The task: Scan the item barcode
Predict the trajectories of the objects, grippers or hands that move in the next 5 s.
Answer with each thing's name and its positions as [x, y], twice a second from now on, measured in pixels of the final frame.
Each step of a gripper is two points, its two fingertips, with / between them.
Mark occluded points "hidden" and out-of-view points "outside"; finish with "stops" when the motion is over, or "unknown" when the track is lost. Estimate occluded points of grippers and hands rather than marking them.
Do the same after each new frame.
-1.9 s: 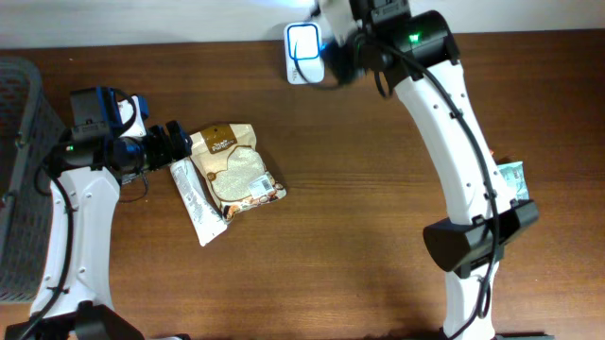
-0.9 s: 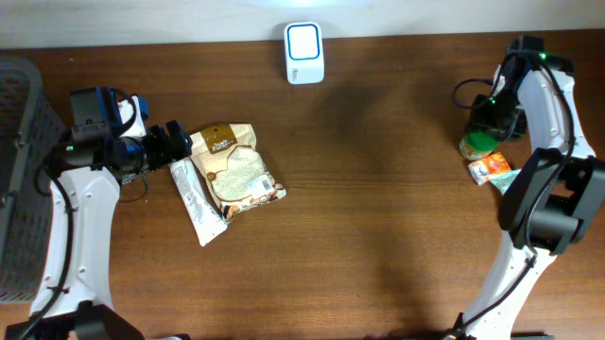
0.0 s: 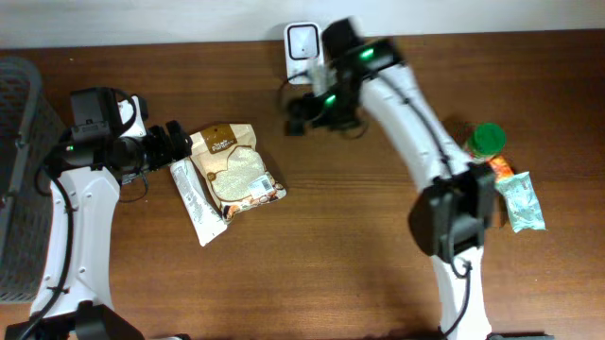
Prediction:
beige and brown food pouch: [236, 169] [236, 169] [253, 175] [269, 182] [283, 183] [293, 167] [285, 165] [282, 169] [281, 174] [280, 179] [282, 181]
robot's left gripper: [148, 159]/[190, 141] [148, 159]/[190, 141] [148, 159]/[190, 141] [148, 159]/[190, 141] [148, 159]/[190, 141] [148, 159]/[190, 141] [148, 159]/[190, 141] [163, 142]/[181, 135] [261, 153]/[275, 155] [273, 193]/[280, 193] [255, 162]/[255, 162]
robot's right gripper: [288, 131]/[326, 127] [253, 178]/[277, 173] [273, 198]/[274, 198] [308, 171]/[328, 167] [263, 227]/[282, 222] [341, 164]/[360, 165] [289, 156]/[312, 154] [287, 160]/[307, 163] [287, 161]/[306, 164] [292, 164]/[311, 168] [292, 163]/[311, 167]

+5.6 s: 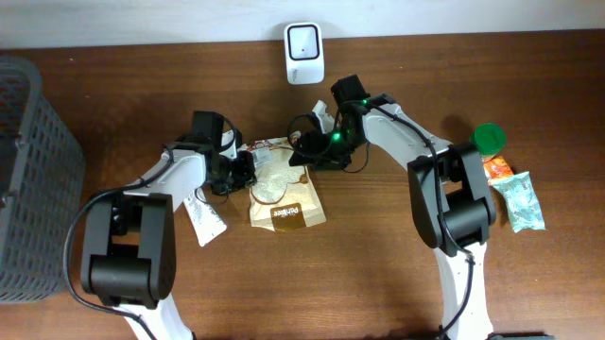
beige and brown food pouch: [284, 184] [283, 182] [281, 182] [279, 185] [324, 164] [387, 134] [385, 104] [359, 73] [340, 52] [335, 54] [384, 77]
robot's left gripper: [256, 181]/[256, 181] [256, 181]/[256, 181] [254, 181]/[254, 181] [251, 183]/[251, 183] [194, 146]/[207, 141] [177, 152]/[217, 138] stops
robot's right gripper: [291, 164]/[311, 167] [272, 165]/[286, 169] [253, 172]/[266, 174] [260, 174]/[261, 174] [315, 132]/[316, 132] [400, 107]/[400, 107] [366, 105]/[366, 105] [332, 24]/[333, 23] [323, 26]/[324, 25] [323, 31]/[324, 31] [359, 12]/[360, 12]

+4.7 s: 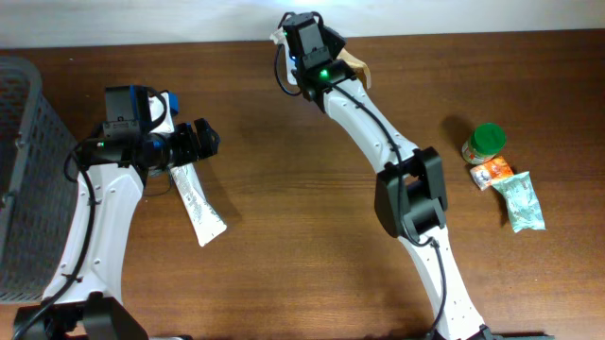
beige and brown food pouch: [333, 55] [428, 96] [482, 133] [479, 124] [477, 115] stops
white tube with gold cap: [197, 198] [197, 198] [197, 198] [197, 198] [197, 198] [197, 198] [197, 198] [197, 198] [264, 172] [275, 169] [272, 172]
robot's left gripper: [176, 152]/[217, 138] [176, 152]/[216, 138] [176, 152]/[216, 138] [176, 152]/[216, 138] [176, 152]/[216, 138] [176, 152]/[217, 138] [128, 195]/[148, 183] [124, 207]/[146, 192] [140, 201]/[160, 186] [195, 187]/[218, 175] [200, 186]/[225, 176]
robot's right gripper: [326, 35]/[327, 35] [430, 66]/[430, 66] [503, 116]/[503, 116] [503, 102]/[520, 120] [440, 100]/[462, 112] [285, 158]/[308, 156] [245, 169]/[270, 162] [200, 222]/[215, 214] [261, 196]/[261, 196] [278, 175]/[293, 175] [268, 173]/[275, 173]

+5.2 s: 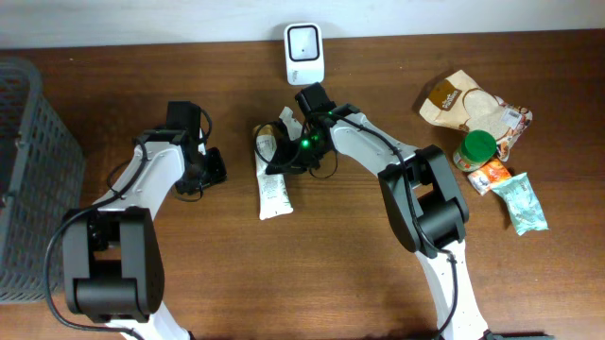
white tube with gold cap: [271, 173] [304, 150] [348, 121] [362, 49] [338, 32] [325, 34] [335, 62] [394, 161] [429, 182] [441, 182] [441, 182]
robot's left gripper: [206, 184]/[222, 177] [191, 187]/[231, 173] stops
robot's right gripper: [270, 173]/[270, 173] [301, 160]/[301, 160] [356, 120]/[356, 120] [347, 31]/[347, 31] [338, 19]/[338, 19] [333, 40]/[333, 40] [335, 57]/[335, 56] [397, 169]/[397, 169] [429, 178]/[434, 178] [394, 147]/[422, 145] [364, 176]/[408, 172]

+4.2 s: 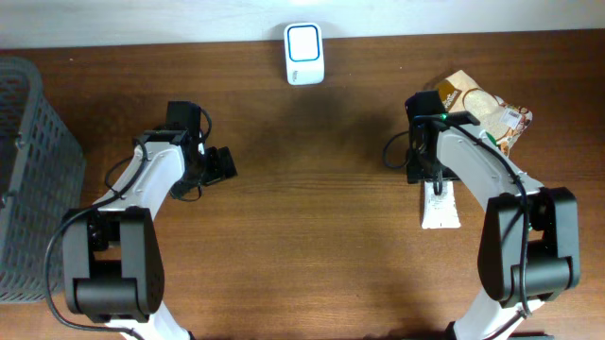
robot's left gripper: [191, 187]/[230, 172] [191, 187]/[230, 172] [191, 187]/[230, 172] [191, 187]/[230, 172] [191, 187]/[230, 173] [191, 187]/[230, 173] [191, 187]/[230, 173] [191, 187]/[230, 173] [191, 187]/[230, 173] [185, 141]/[237, 132] [137, 202]/[192, 198]
robot's right gripper: [422, 176]/[449, 175] [370, 157]/[401, 153] [372, 158]/[420, 154] [478, 223]/[549, 206] [476, 243]/[545, 231] [453, 210]/[513, 205] [443, 192]/[500, 188] [414, 208]/[463, 202] stops

